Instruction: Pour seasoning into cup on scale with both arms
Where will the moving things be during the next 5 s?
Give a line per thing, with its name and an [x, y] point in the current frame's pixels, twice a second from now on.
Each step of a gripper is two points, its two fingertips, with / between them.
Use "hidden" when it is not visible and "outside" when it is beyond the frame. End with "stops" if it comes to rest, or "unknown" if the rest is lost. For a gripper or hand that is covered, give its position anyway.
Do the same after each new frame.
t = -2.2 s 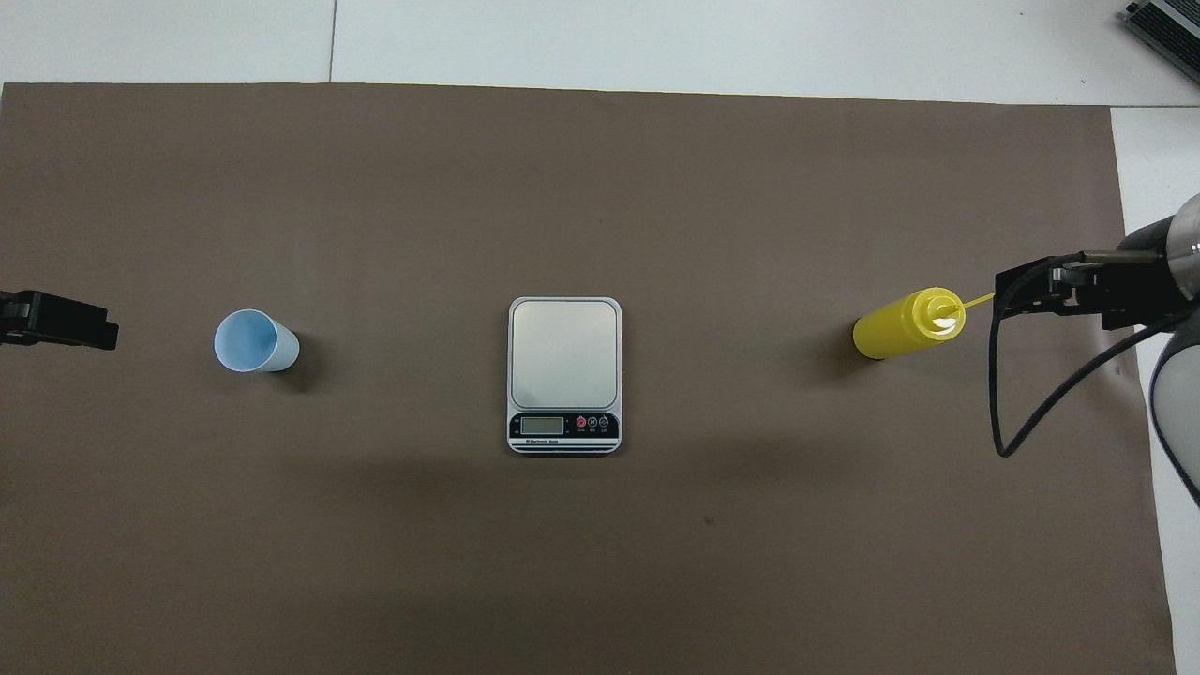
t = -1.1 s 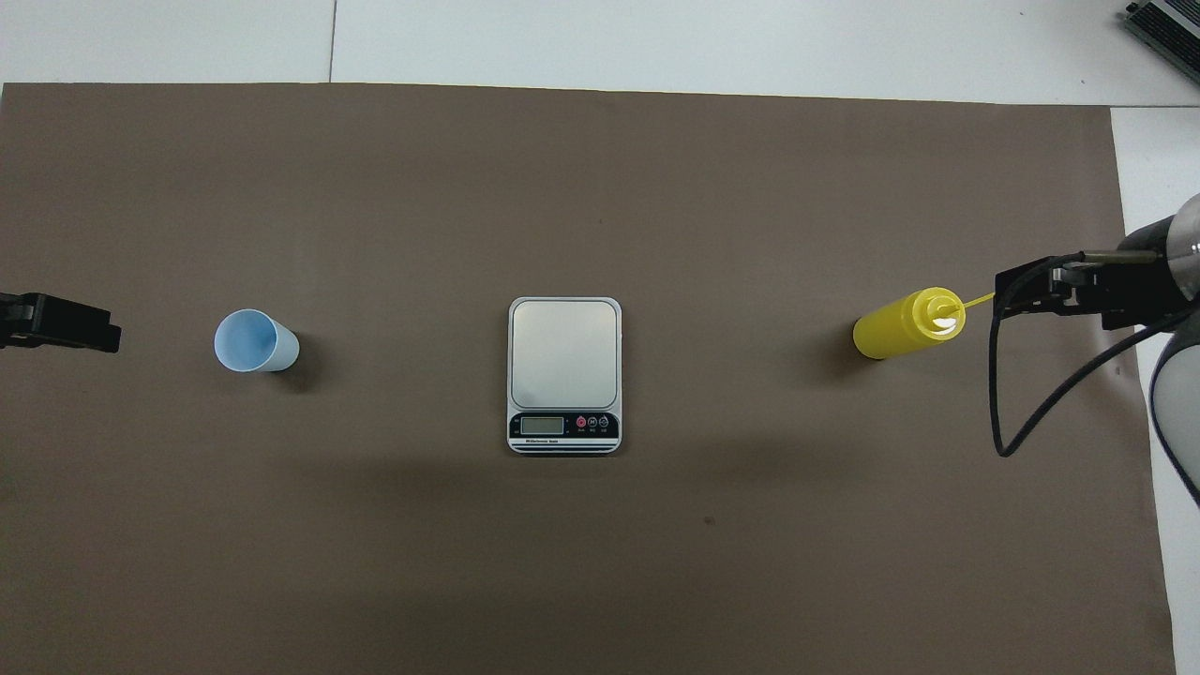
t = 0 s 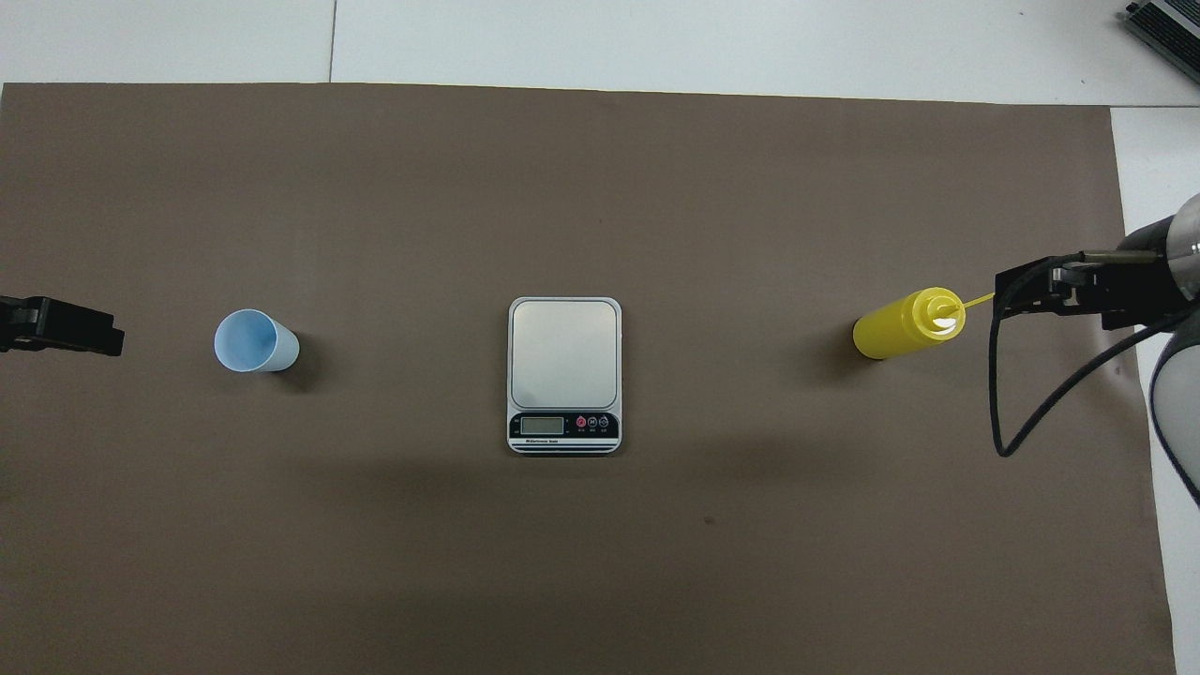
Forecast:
blue plastic cup: [255, 341] [255, 341] [255, 341] [255, 341] [255, 341] [255, 341] [255, 341] [226, 306] [304, 273] [433, 283] [525, 311]
robot's left gripper: [106, 341]/outside [118, 339]/[14, 336] [144, 343]/[46, 342] [162, 341]/[74, 348] [223, 344]/[149, 355] [244, 338]/[174, 350] [246, 344]/[214, 349] [198, 313]/[195, 314] [264, 276]/[261, 277] [414, 291]/[411, 291] [508, 316]/[506, 317]

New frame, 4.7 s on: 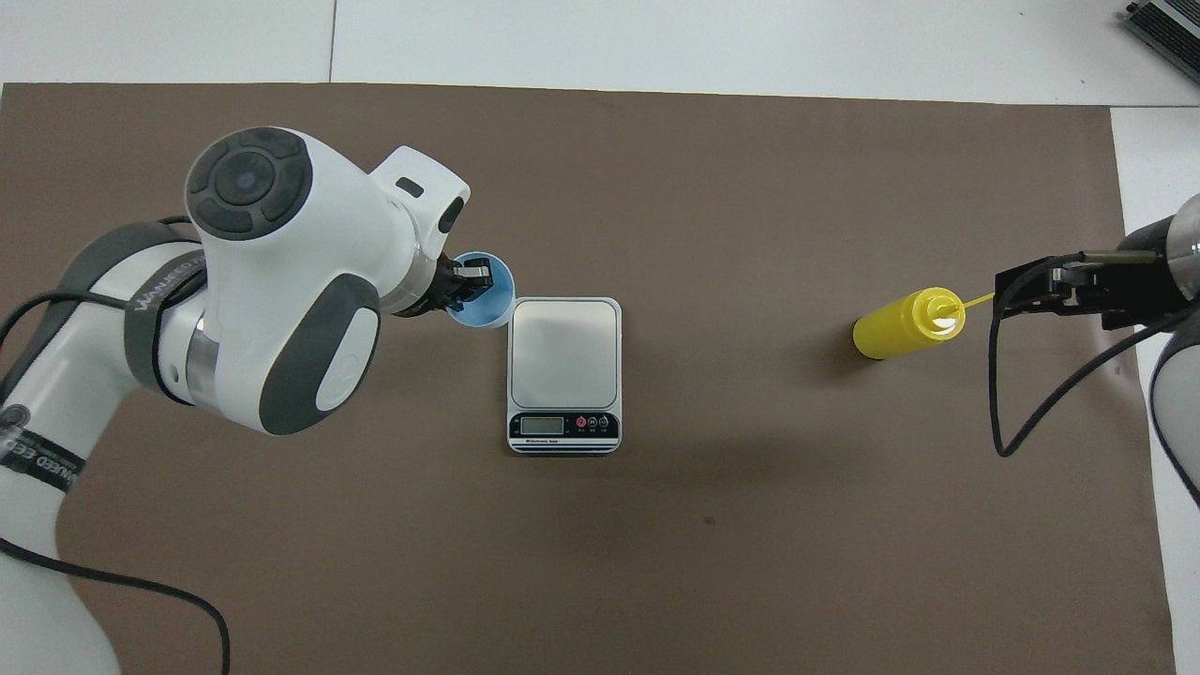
blue plastic cup: [480, 291] [549, 322] [561, 344] stops
robot's left gripper: [451, 298]/[449, 299] [524, 332]/[522, 333] [535, 355]/[533, 356] [537, 354]/[535, 354] [555, 349]/[510, 358] [474, 290]/[400, 309] [359, 279]/[277, 290] [220, 296]/[128, 296] [143, 305]/[41, 307] [133, 304]/[29, 306] [97, 307]/outside
robot's right gripper: [1106, 315]/[1003, 305] [1106, 315]/[1003, 305] [1107, 315]/[1003, 305] [1106, 315]/[1003, 305] [1106, 315]/[1003, 305] [1107, 314]/[1004, 305] [1131, 301]/[1030, 293] [1142, 304]/[1052, 325] [1110, 299]/[1045, 343] [1029, 327]/[987, 376] [980, 329]/[944, 379]

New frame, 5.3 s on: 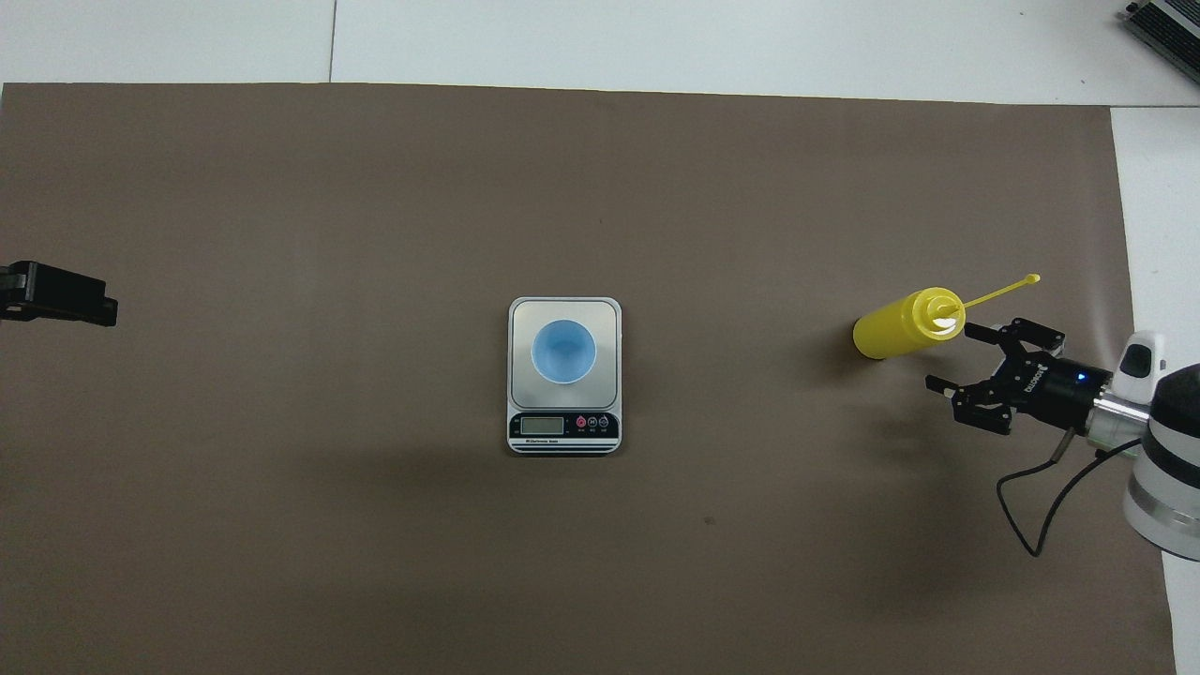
yellow squeeze bottle: [909, 323] [909, 323] [910, 320] [915, 308] [909, 276] [873, 228] [774, 235] [729, 253] [724, 262] [710, 258] [695, 269]
robot's right gripper: [964, 328]/[928, 376] [932, 313]/[895, 362] [907, 305]/[869, 351] [901, 289]/[876, 318] [891, 257]/[869, 282] [858, 213]/[836, 242] [775, 223]/[756, 257] [744, 242]/[734, 276] [724, 240]/[723, 275] [710, 229]/[719, 262] [697, 238]/[708, 271]

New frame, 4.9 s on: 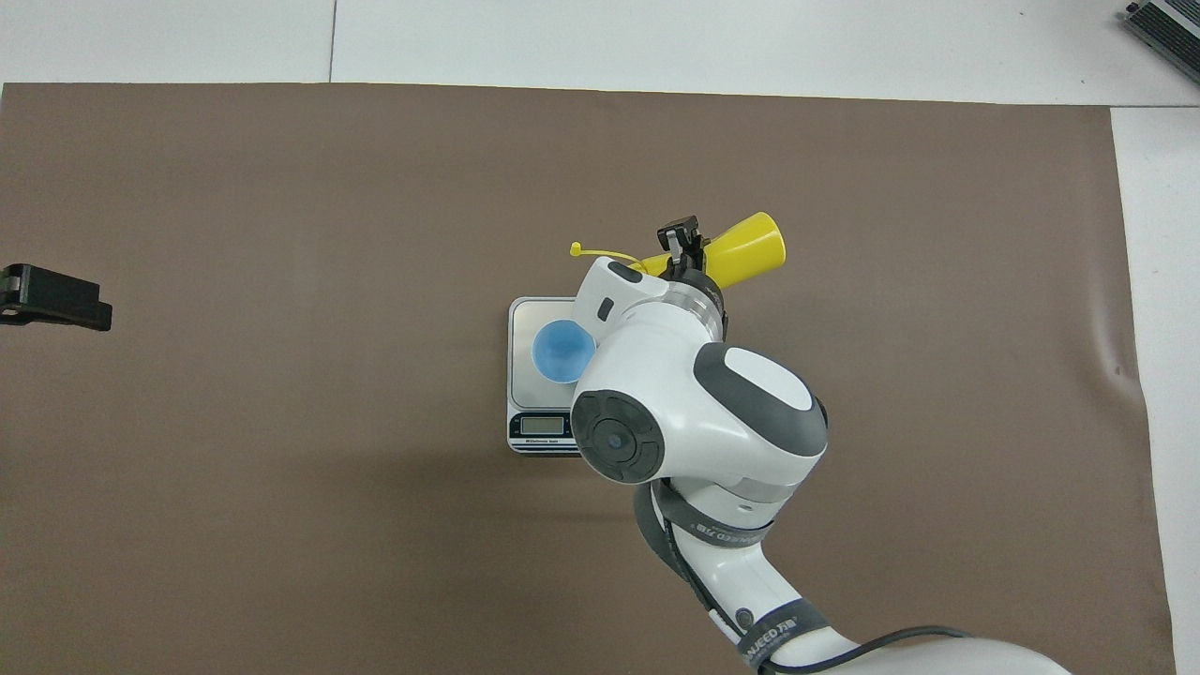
yellow squeeze bottle: [699, 266] [679, 281] [663, 291] [661, 297] [665, 298] [667, 297] [684, 276] [701, 265] [723, 250] [756, 217] [786, 214]
robot's right gripper: [702, 238]/[713, 271] [673, 255]/[685, 287] [667, 258]/[680, 289] [664, 266]/[679, 296] [665, 267]/[680, 296] [667, 266]/[681, 296] [684, 242]/[694, 273] [707, 236]/[706, 270] [735, 223]/[722, 259] [779, 203]/[753, 234] [798, 209]/[766, 234]

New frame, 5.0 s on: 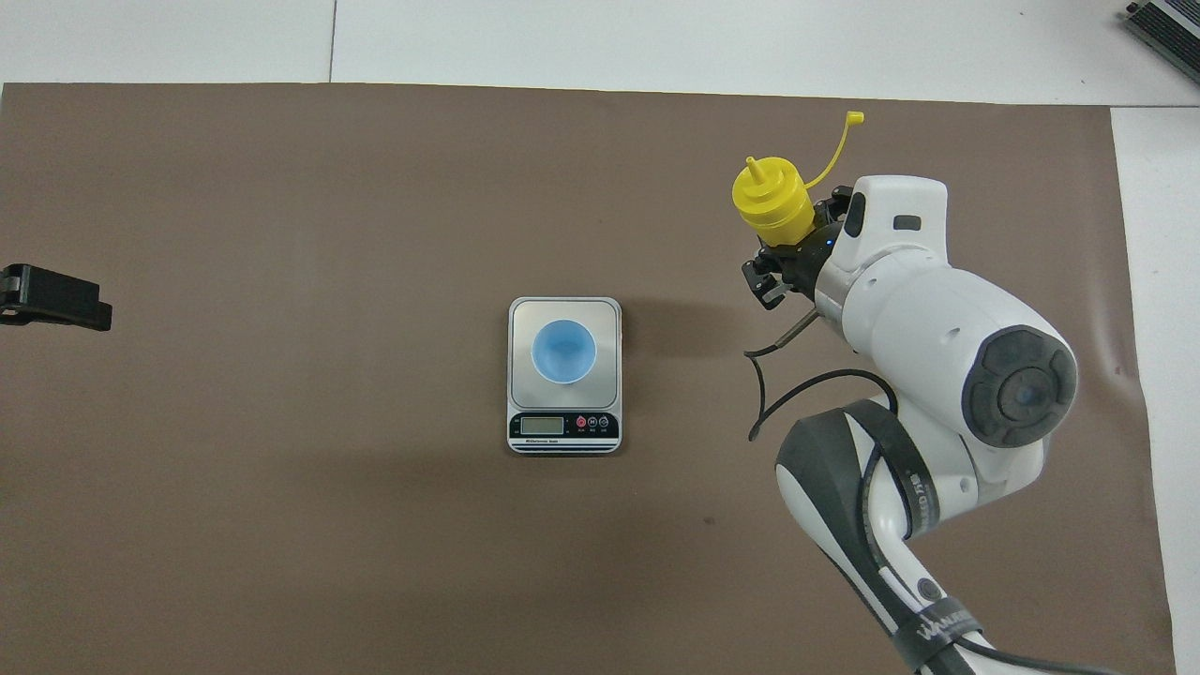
yellow squeeze bottle: [784, 214] [811, 212] [858, 218] [905, 248] [938, 273] [939, 287] [933, 296] [926, 304] stops
robot's right gripper: [796, 209]/[765, 234] [820, 210]/[788, 234] [855, 210]/[826, 236] [895, 236]/[868, 260] [926, 261]/[902, 286] [921, 273]/[898, 296] [919, 279]/[897, 302] [911, 285]/[890, 308] [909, 293]/[888, 316] [927, 284]/[884, 331] [941, 284]/[896, 335]

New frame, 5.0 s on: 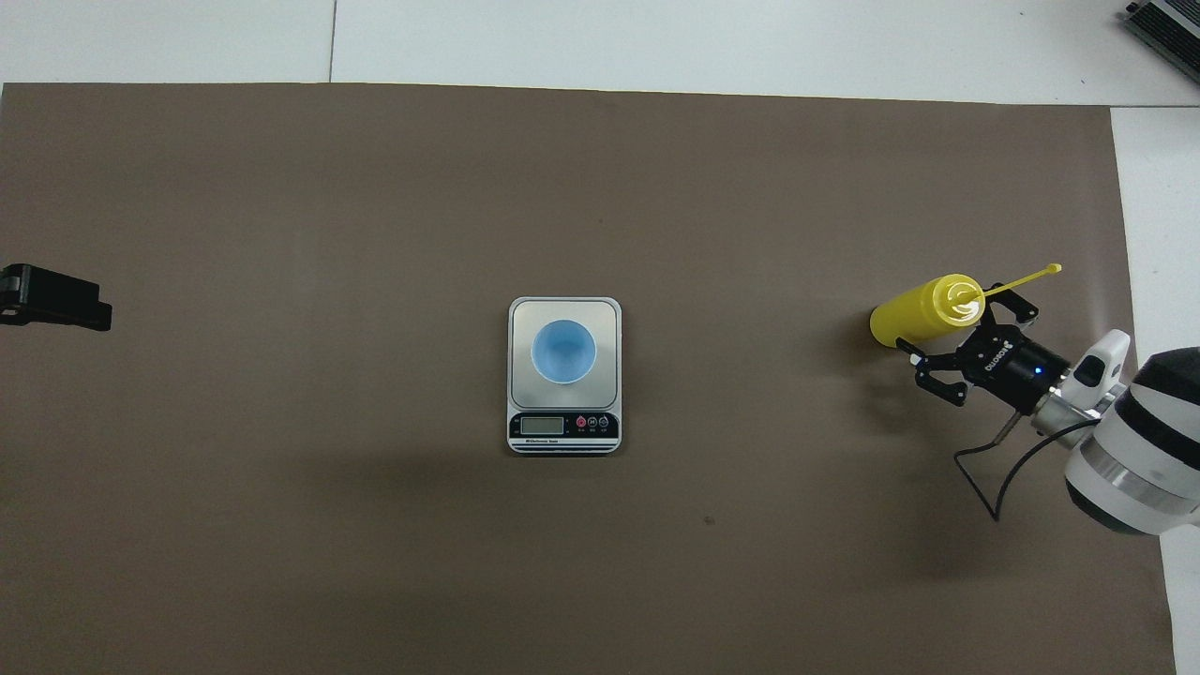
robot's right gripper: [943, 284]/[898, 336] [946, 304]/[904, 356] [990, 322]/[953, 379] [1056, 297]/[1021, 360] [1114, 256]/[1076, 322] [1093, 230]/[1039, 291] [1071, 228]/[987, 268] [1048, 280]/[954, 291] [1080, 315]/[986, 318] [1149, 319]/[1045, 317] [1118, 316]/[1015, 309]

